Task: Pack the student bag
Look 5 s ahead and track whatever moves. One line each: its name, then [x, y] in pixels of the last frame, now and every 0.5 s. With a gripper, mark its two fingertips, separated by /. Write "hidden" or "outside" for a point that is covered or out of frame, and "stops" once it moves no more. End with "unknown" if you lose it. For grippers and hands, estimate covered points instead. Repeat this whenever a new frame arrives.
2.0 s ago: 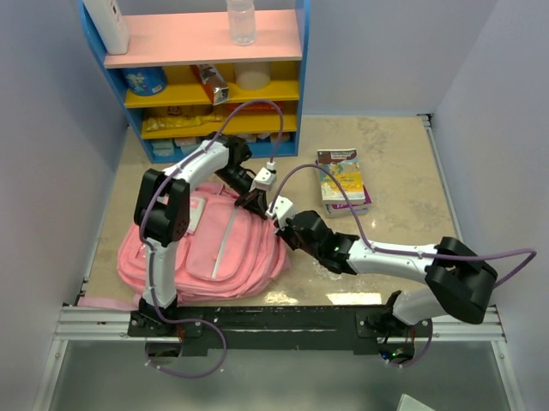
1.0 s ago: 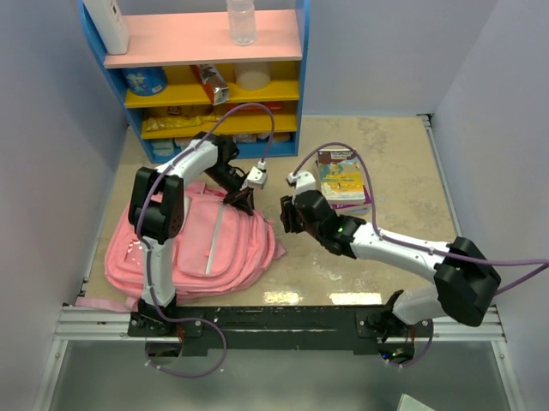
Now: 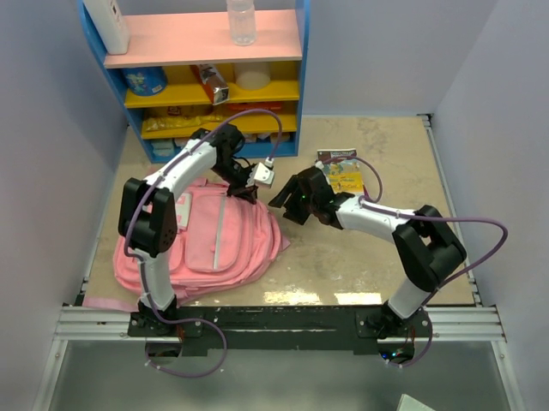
robot's left gripper: [257, 202]/[257, 202] [260, 204]/[260, 204] [259, 203]/[259, 203] [259, 205]/[259, 205] [259, 204]/[259, 204] [256, 184]/[256, 185] [254, 197]/[254, 197] [253, 205]/[253, 205] [254, 209]/[254, 210] [254, 211]/[254, 212] [254, 215]/[254, 215]
robot's right gripper: [270, 203]/[283, 214] [265, 206]/[277, 217] [269, 211]/[274, 217] [271, 212]/[272, 212] [275, 207]/[276, 207] [290, 211]/[290, 211] [286, 201]/[293, 202] [282, 209]/[305, 189] [280, 224]/[292, 199] [271, 242]/[275, 220] [267, 236]/[269, 224]

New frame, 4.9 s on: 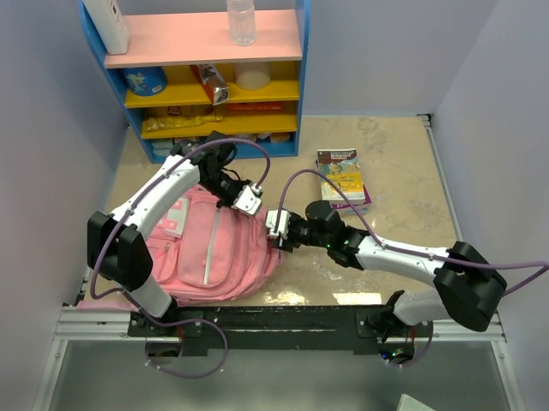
robot's left gripper: [254, 214]/[254, 214] [255, 218]/[255, 218] [258, 218]/[257, 218] [253, 218]/[253, 218] [253, 227]/[252, 227] [252, 225]/[252, 226] [254, 229]/[254, 229] [254, 229]/[254, 230] [251, 231]/[251, 231] [252, 229]/[252, 229] [260, 218]/[259, 218]
robot's right gripper: [268, 238]/[271, 222] [268, 231]/[269, 227] [277, 221]/[278, 220] [276, 230]/[282, 211] [270, 239]/[274, 218] [265, 247]/[268, 229] [268, 238]/[271, 223] [264, 247]/[266, 231] [255, 248]/[255, 244] [264, 251]/[264, 248] [274, 240]/[274, 239]

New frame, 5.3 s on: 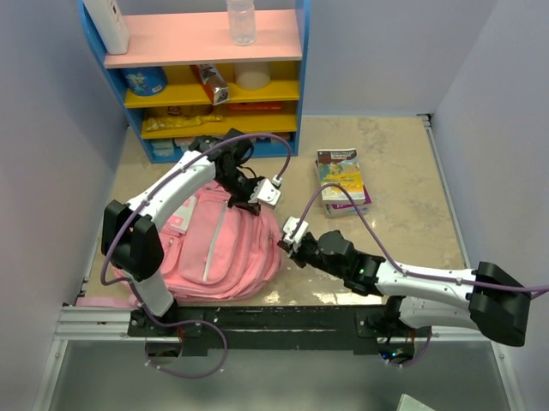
pink backpack: [197, 244] [201, 236] [212, 227] [215, 230] [214, 234] [215, 234] [216, 235] [216, 235] [217, 234] [216, 234] [213, 233]
robot's left gripper: [259, 212]/[259, 213] [255, 195]/[255, 195] [266, 161]/[266, 161] [266, 173]/[266, 173] [261, 176]/[261, 177] [262, 178]/[262, 178] [281, 176]/[273, 199] [283, 197]/[274, 216] [279, 206]/[279, 206] [274, 199]/[273, 199] [261, 193]/[261, 193]
robot's right gripper: [277, 244]/[277, 244] [273, 266]/[273, 266] [266, 274]/[266, 274] [282, 233]/[302, 221] [280, 242]/[301, 228] [271, 237]/[276, 232] [271, 234]/[271, 234] [274, 228]/[274, 228] [269, 232]/[285, 215] [283, 242]/[300, 227] [281, 245]/[297, 232]

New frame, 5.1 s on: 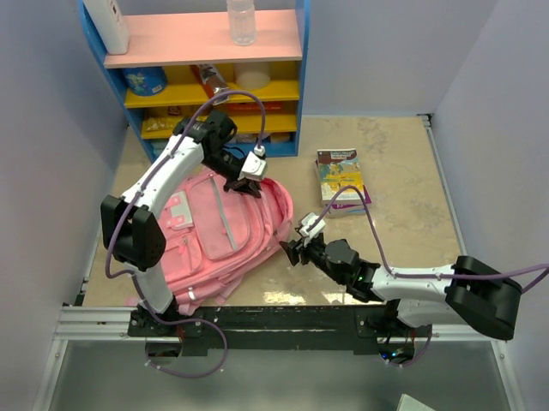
pink backpack: [212, 233] [212, 233] [212, 233] [213, 233] [214, 233] [214, 233] [214, 233] [215, 233] [220, 233] [226, 233] [222, 241]
robot's left gripper: [262, 195]/[262, 195] [263, 196]/[263, 196] [263, 198]/[263, 198] [266, 197]/[266, 197] [267, 195]/[267, 196] [268, 196]/[268, 196] [267, 196]/[267, 196] [267, 196]/[267, 196] [277, 185]/[277, 185] [276, 187]/[276, 187] [275, 216]/[275, 216]
robot's right gripper: [280, 242]/[293, 229] [274, 245]/[286, 233] [278, 239]/[278, 239] [273, 251]/[273, 251] [274, 257]/[284, 246] [273, 250]/[288, 237] [276, 238]/[281, 234] [276, 238]/[278, 236] [267, 260]/[269, 257] [254, 270]/[263, 259] [297, 205]/[314, 203]

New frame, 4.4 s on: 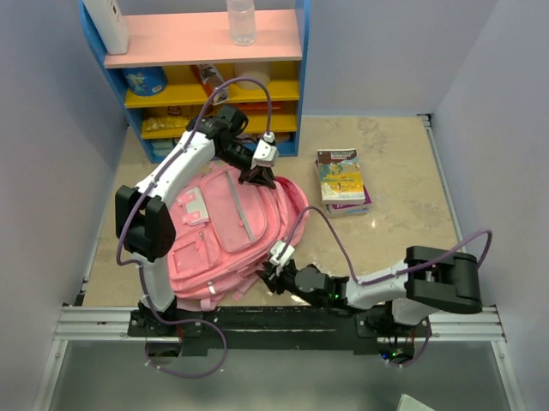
pink backpack: [226, 232] [222, 240] [218, 240] [214, 233] [205, 227] [201, 231] stops
yellow paperback book: [341, 176] [341, 176] [341, 176] [341, 176] [341, 176] [341, 176] [341, 176] [341, 176] [345, 176] [350, 176] [352, 175]
robot's left gripper: [277, 186]/[277, 186] [274, 211]/[274, 211] [275, 221]/[275, 221] [257, 203]/[257, 203] [252, 202]/[252, 202] [247, 211]/[247, 211] [249, 214]/[249, 214] stops
robot's right gripper: [255, 271]/[260, 265] [296, 211]/[313, 207] [282, 208]/[288, 206] [294, 200]/[294, 200] [290, 208]/[316, 207] [346, 156]/[372, 167] [328, 159]/[345, 160] [315, 173]/[315, 173] [323, 173]/[323, 173] [328, 168]/[342, 170] [355, 165]/[380, 178]

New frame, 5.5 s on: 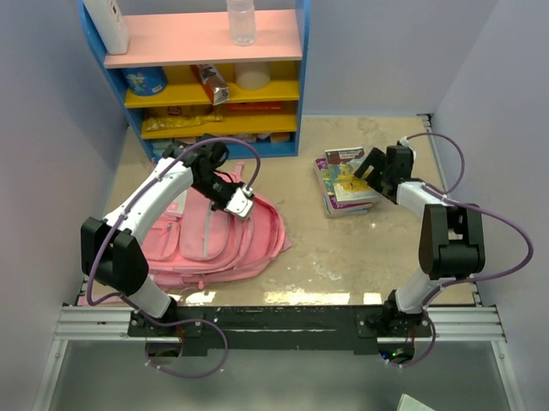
yellow paperback book: [352, 175] [351, 174] [347, 186] [340, 197] [346, 200] [344, 200] [344, 200] [343, 201] [341, 202] [332, 199] [289, 194]
robot's right gripper: [356, 173]/[377, 187] [368, 177]/[370, 179] [370, 177]/[372, 179] [357, 192]/[359, 193] [368, 194]/[372, 198] [353, 200]/[371, 217] [347, 198]/[361, 215] [349, 204]/[356, 214] [350, 212]/[352, 215] [341, 203]/[342, 206] [297, 202]/[299, 204]

